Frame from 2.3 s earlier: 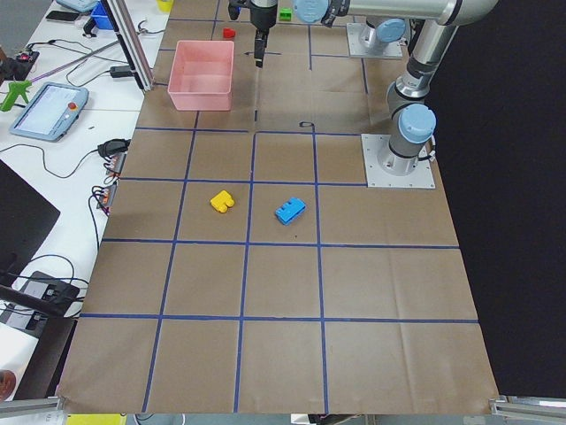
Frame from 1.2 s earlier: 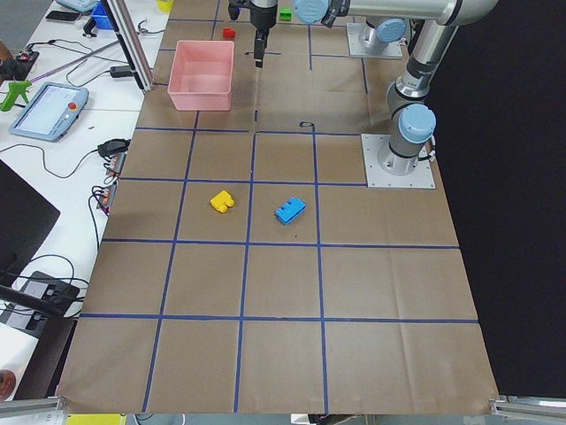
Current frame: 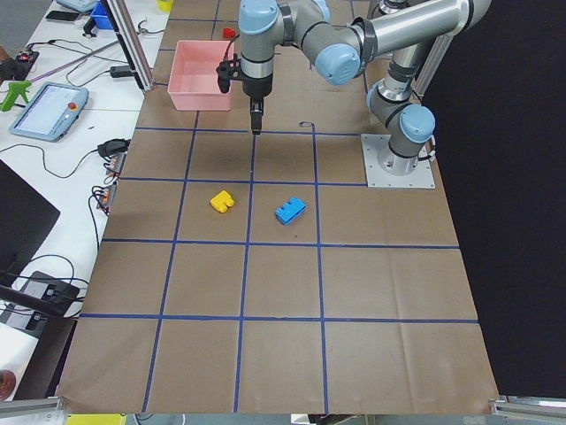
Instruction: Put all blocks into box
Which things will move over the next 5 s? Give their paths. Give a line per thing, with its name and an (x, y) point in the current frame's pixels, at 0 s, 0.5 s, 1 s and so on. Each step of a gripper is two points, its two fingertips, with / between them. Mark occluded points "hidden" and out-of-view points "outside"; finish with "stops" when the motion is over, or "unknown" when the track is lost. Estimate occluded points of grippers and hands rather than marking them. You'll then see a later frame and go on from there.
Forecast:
robot's left gripper: (256, 132)/(257, 109) (274, 171)/(265, 148) (288, 183)/(270, 164) (292, 192)/(273, 174) (292, 203)/(274, 186) (289, 217)/(272, 200) (291, 226)/(275, 210) (294, 225)/(277, 208) (292, 223)/(280, 211) (286, 218)/(280, 212) (283, 212)/(281, 211)
robot's right gripper: outside outside outside outside outside (287, 4)/outside (286, 12)/(287, 3) (286, 16)/(287, 6) (287, 18)/(288, 8) (289, 17)/(290, 9) (292, 10)/(292, 9)

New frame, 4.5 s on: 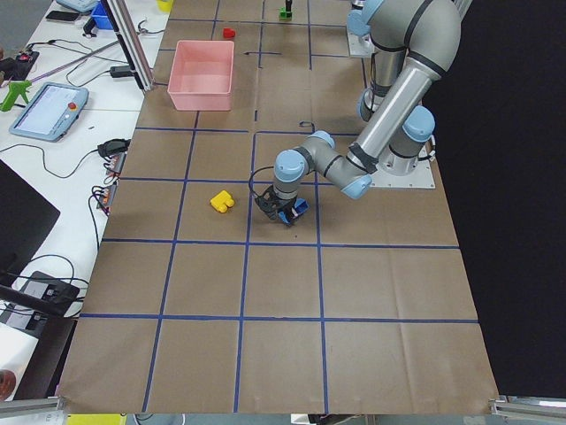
blue block: (293, 211) (290, 206) (285, 203) (266, 180) (240, 145) (217, 111) (205, 87) (206, 75) (206, 72) (205, 81) (205, 90)
green block: (286, 13) (287, 6) hidden hidden hidden hidden hidden hidden (203, 87) stops
robot's left gripper: (286, 218)/(280, 212) (283, 212)/(281, 211) (278, 210)/(276, 208) (255, 187)/(254, 185) (229, 151)/(228, 149) (202, 112)/(201, 110) (193, 73)/(193, 72) (199, 69)/(198, 67) (199, 72)/(198, 59) (195, 70)/(193, 51) (186, 87)/(181, 66)
robot's right gripper: (289, 17)/(290, 9) (292, 10)/(292, 9) outside outside outside outside (205, 7)/(205, 6) (200, 34)/(201, 32) (202, 35)/(205, 32) (209, 15)/(212, 9) (217, 5)/outside

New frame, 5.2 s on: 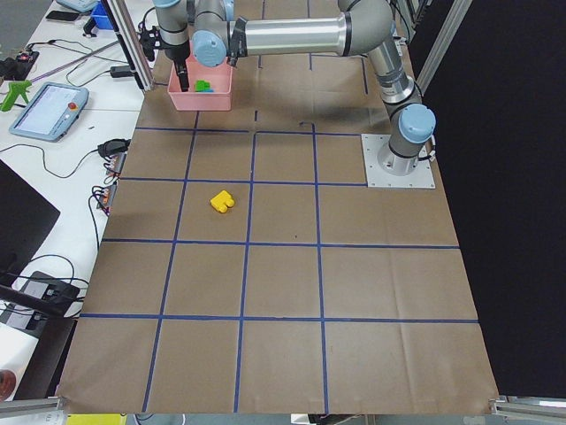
yellow block: (222, 201) (222, 201) (222, 201) (222, 201) (222, 201) (221, 202) (221, 202) (220, 203) (217, 202) (213, 198) (206, 191)
red block: hidden (229, 33) (229, 33) (229, 32) (228, 32) (223, 33) (216, 35) (211, 39) (219, 59) (225, 72) (225, 72)
robot's left gripper: (186, 103)/(180, 82) (186, 159)/(178, 137) (204, 176)/(189, 156) (227, 183)/(211, 167) (226, 195)/(211, 179) (227, 202)/(212, 187) (230, 205)/(216, 190) (231, 206)/(218, 192) (229, 206)/(220, 196) (227, 205)/(220, 198) (223, 201)/(222, 199)
robot's right gripper: (221, 12)/(219, 2) (228, 30)/(227, 20) (231, 37)/(230, 27) (232, 38)/(231, 32) (229, 32)/(228, 28) (221, 5)/(221, 1) (216, 9)/(218, 5) (211, 45)/(214, 43) (208, 56)/(213, 53) (205, 49)/(215, 42) (232, 14)/(239, 5)

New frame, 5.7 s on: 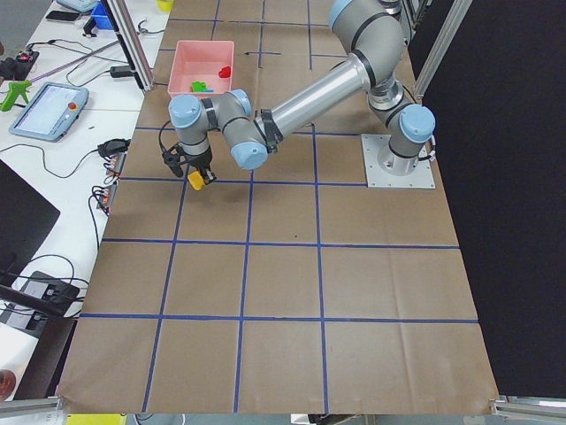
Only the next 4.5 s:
yellow block: (196, 180) (185, 132) (179, 96) (189, 94) (198, 93) (203, 92) stops
robot's left gripper: (209, 184)/(208, 182) (187, 136)/(186, 134) (193, 88)/(193, 86) (203, 76)/(203, 74) (199, 81)/(200, 69) (190, 76)/(191, 58) (199, 82)/(198, 64) (240, 76)/(240, 58) (254, 71)/(254, 54) (253, 71)/(254, 53)

